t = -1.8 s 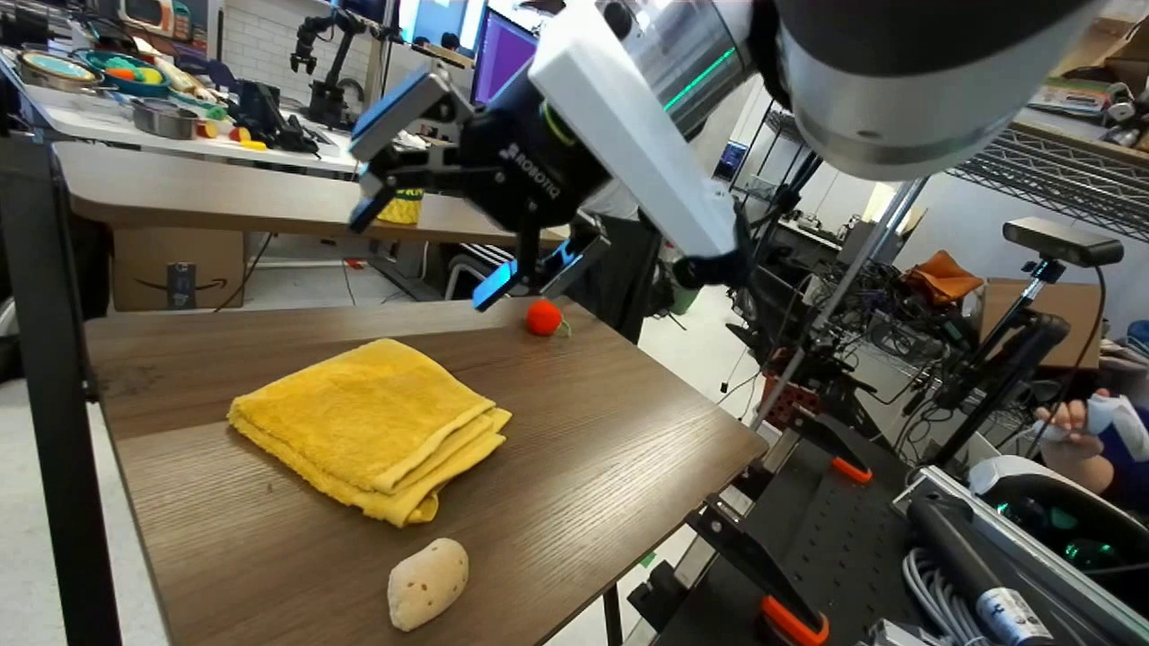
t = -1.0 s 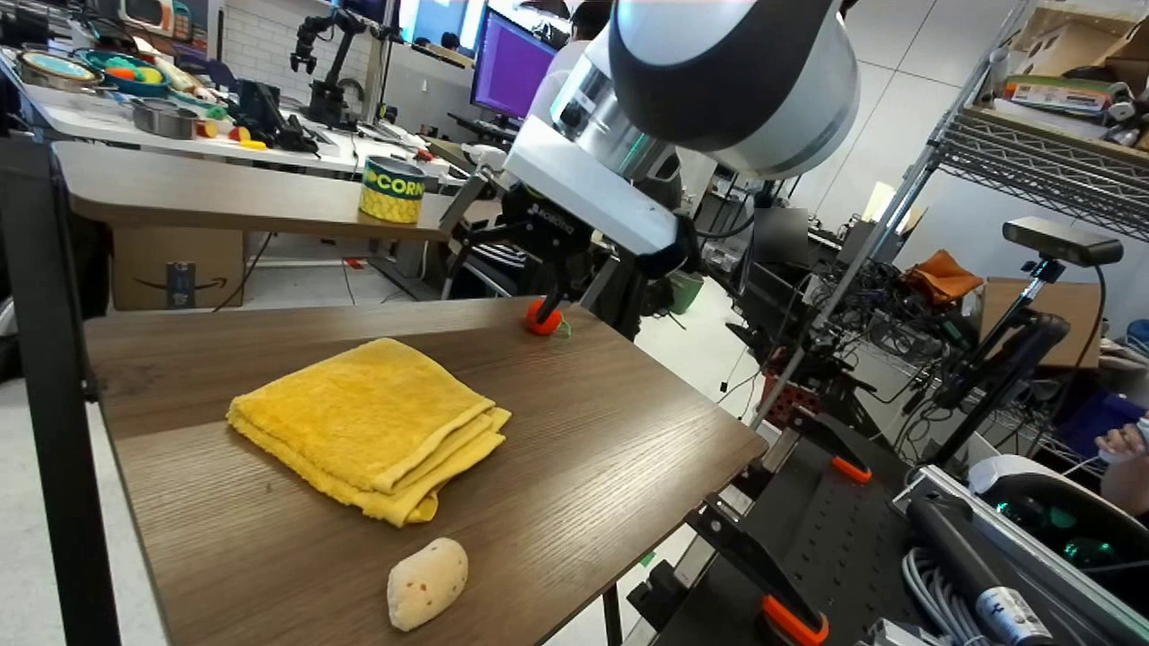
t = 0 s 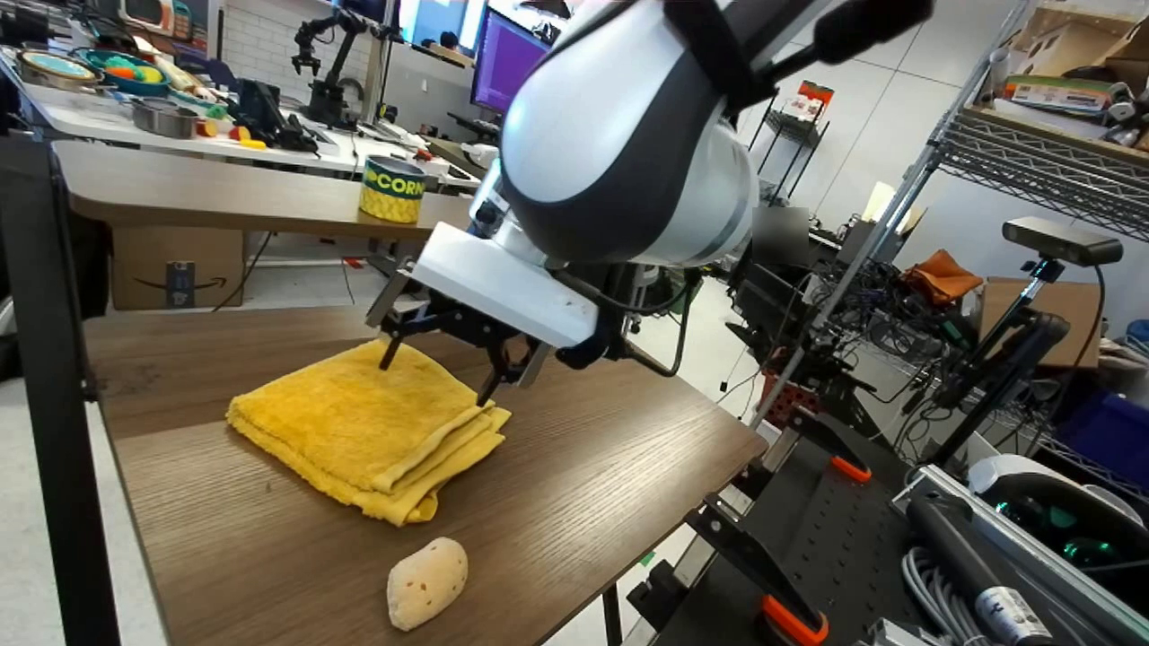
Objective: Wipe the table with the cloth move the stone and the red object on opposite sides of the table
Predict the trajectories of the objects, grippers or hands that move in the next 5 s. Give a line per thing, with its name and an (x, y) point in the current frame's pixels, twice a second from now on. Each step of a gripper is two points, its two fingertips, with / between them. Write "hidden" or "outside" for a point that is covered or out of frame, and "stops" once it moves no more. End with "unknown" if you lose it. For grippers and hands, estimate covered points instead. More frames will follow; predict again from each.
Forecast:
folded yellow cloth: (370, 429) (364, 432) (390, 415) (418, 395) (418, 395) (412, 398) (388, 405) (352, 413) (316, 422) (261, 444) (194, 476)
gripper: (478, 398)/(392, 366) (438, 431)/(345, 403) (468, 410)/(386, 379) (507, 351)/(444, 314) (493, 347)/(425, 310) (489, 365)/(419, 332) (460, 428)/(373, 414) (458, 433)/(370, 421) (439, 417)/(354, 399) (298, 449)/(177, 427) (297, 456)/(182, 429)

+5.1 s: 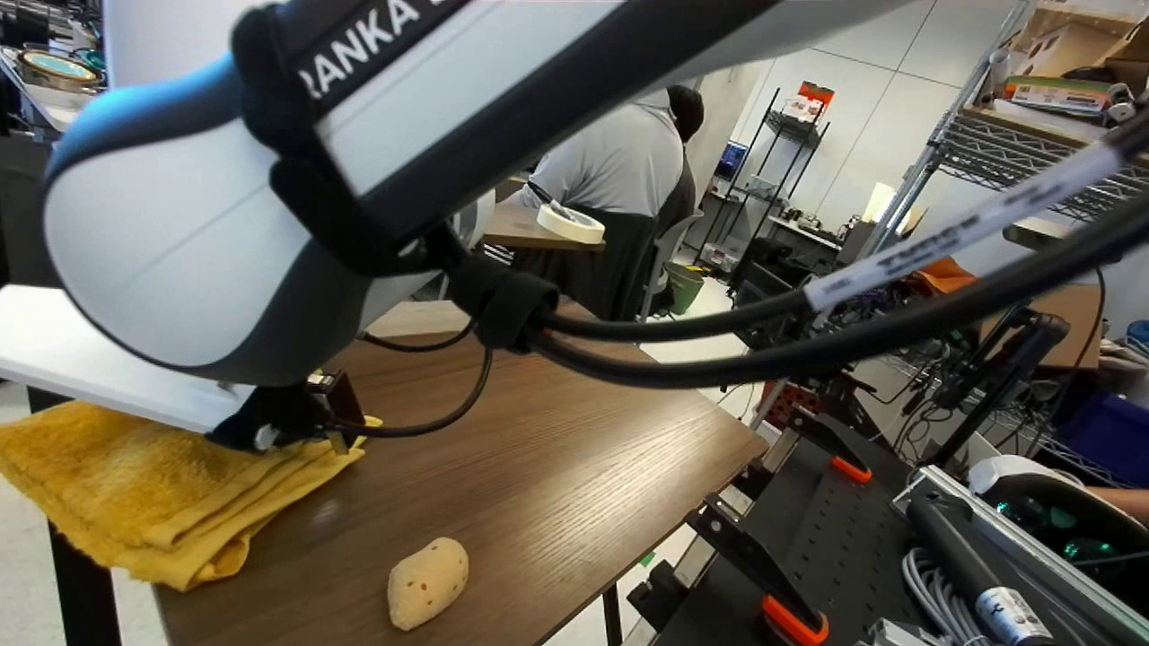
folded yellow cloth: (176, 484) (176, 495) (200, 511) (229, 518) (258, 499) (332, 429) (379, 390) (384, 395) (449, 386) (533, 387) (565, 389)
gripper: (296, 458)/(185, 429) (300, 460)/(180, 441) (304, 466)/(165, 477) (342, 469)/(207, 504) (365, 459)/(244, 481) (431, 389)/(350, 377) (447, 399)/(366, 388) (448, 399)/(367, 388) (498, 384)/(427, 380) (582, 381)/(520, 381) (623, 386)/(560, 393)

